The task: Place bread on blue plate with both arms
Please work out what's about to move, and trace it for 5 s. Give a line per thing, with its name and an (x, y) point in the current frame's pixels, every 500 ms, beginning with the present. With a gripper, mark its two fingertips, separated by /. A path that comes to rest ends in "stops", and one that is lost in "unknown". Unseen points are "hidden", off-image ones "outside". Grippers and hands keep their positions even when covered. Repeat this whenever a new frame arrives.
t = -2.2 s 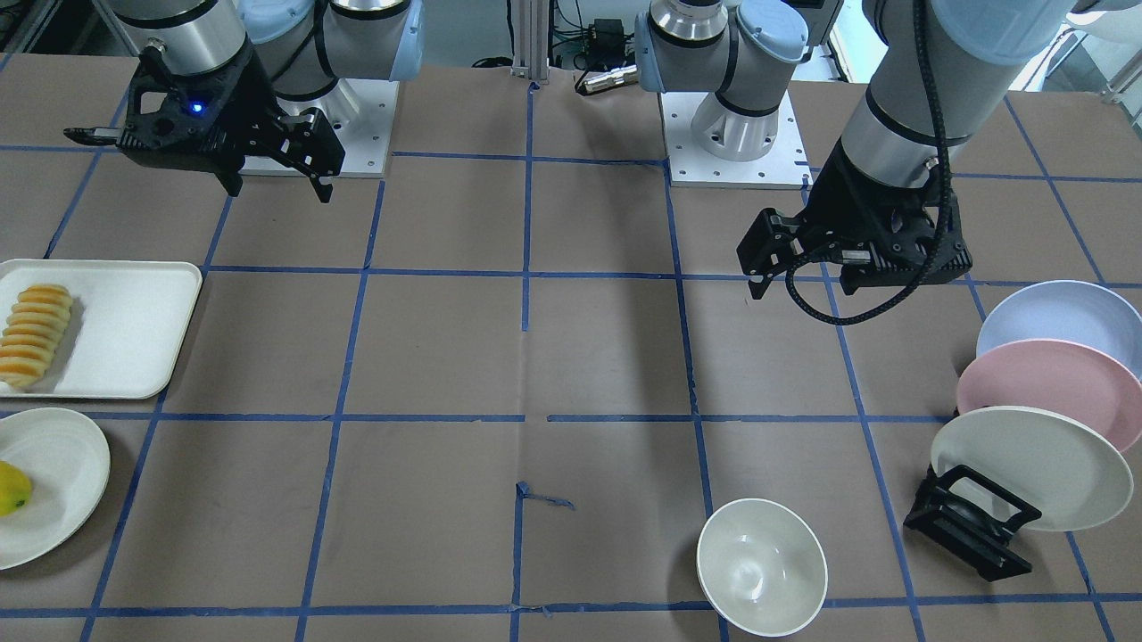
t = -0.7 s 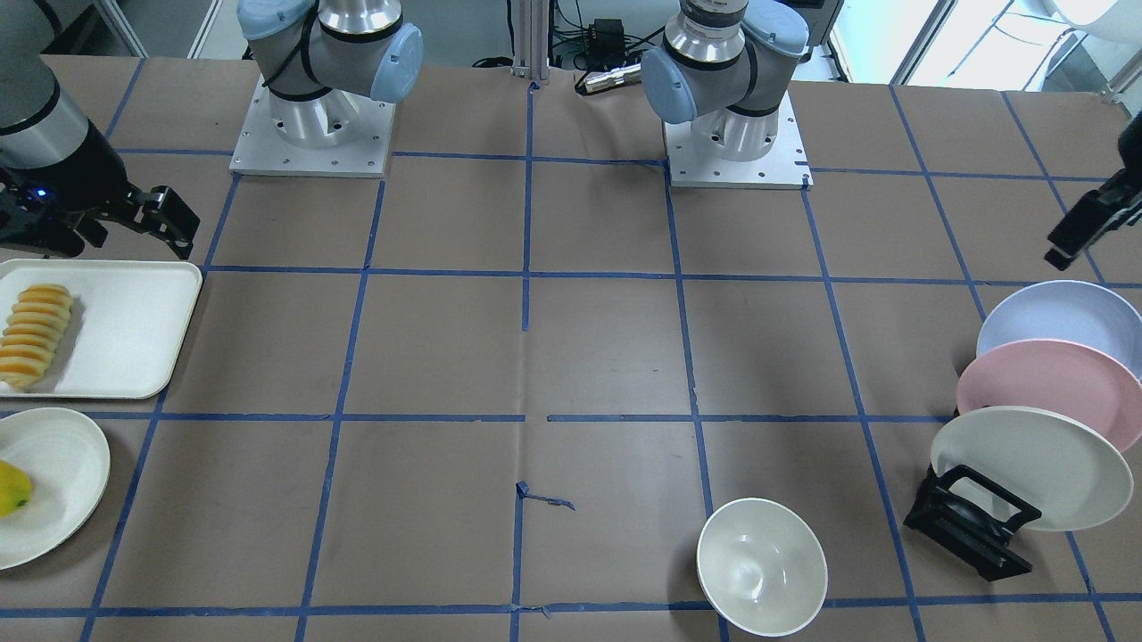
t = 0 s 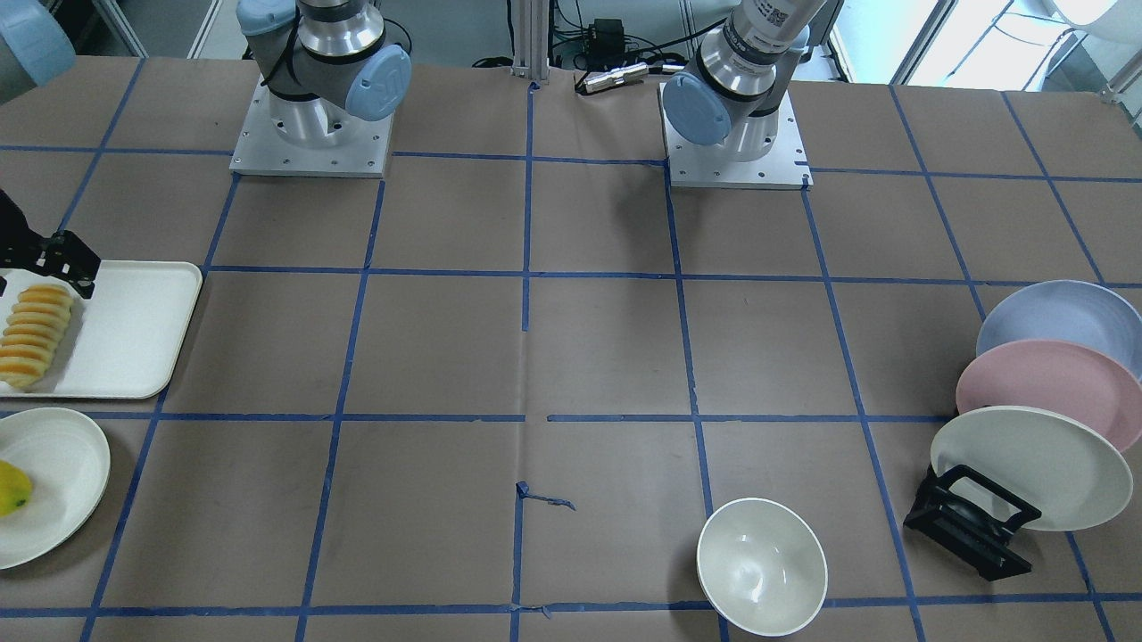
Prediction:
ridged yellow bread loaf: (34, 335) (34, 335) (34, 335) (32, 331) (23, 312) (14, 294) (18, 275) (80, 259) (143, 242) (184, 237) (217, 236)
blue plate: (1064, 335) (1064, 335) (1064, 335) (1064, 335) (1066, 334) (1069, 333) (1071, 323) (1075, 277) (1078, 230) (1001, 238) (886, 270)
robot's left gripper: outside outside/(1123, 332) (1140, 302)/(1114, 334) (1126, 313)/(1118, 324) (1122, 316)/(1120, 318) (1123, 313)/(1123, 313) (1131, 300)/(1131, 300) outside outside (1083, 208)/(1083, 208) (971, 268)/(971, 268)
robot's right gripper: (87, 292)/(6, 289) (54, 321)/outside (47, 334)/outside (67, 342)/(1, 348) (52, 337)/(23, 339) (22, 316)/(22, 316) (28, 299)/(28, 299) (83, 272)/(83, 272) (161, 265)/(161, 265) (228, 270)/(228, 270) (255, 269)/(255, 269)

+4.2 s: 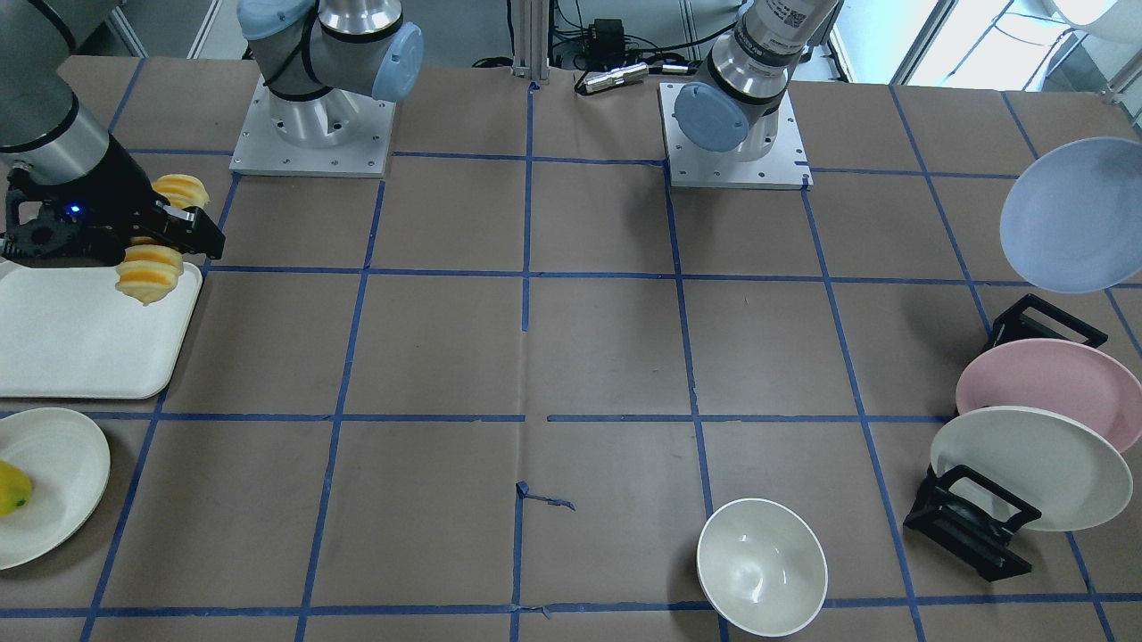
ridged yellow bread loaf: (162, 237) (195, 236) (227, 236) (244, 240) (248, 249) (251, 258) (310, 293) (389, 337) (445, 358) (500, 379) (539, 394)
blue plate: (1080, 216) (964, 248) (849, 280) (747, 317) (659, 360) (570, 402) (544, 418) stops
robot's left gripper: outside (1054, 225)/(1054, 225) (931, 280)/(931, 280) (793, 329)/(793, 329) (667, 385)/(667, 385) (619, 403)/(619, 403) (636, 421)/(614, 422) (719, 422)/(651, 424) (807, 361)/(724, 371) (825, 318)/(739, 328) (825, 299)/(739, 310)
robot's right gripper: (186, 267)/(186, 267) (241, 271)/(241, 271) (256, 268)/(256, 268) (259, 266)/(259, 266) (261, 266)/(261, 266) (265, 277)/(265, 277) (311, 326)/(311, 326) (399, 362)/(399, 362) (482, 377)/(482, 377) (535, 397)/(535, 397) (546, 405)/(529, 402)

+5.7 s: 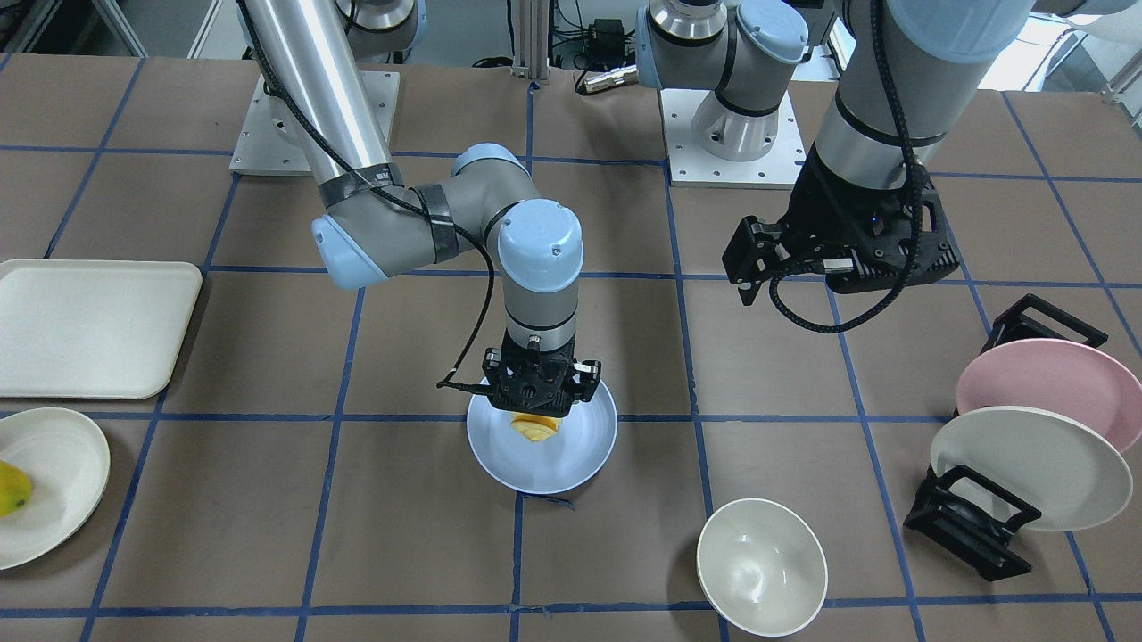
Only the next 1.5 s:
robot's right gripper: (562, 406)/(518, 400) (572, 405)/(509, 395) (532, 396)/(462, 388) (391, 324)/(309, 318)

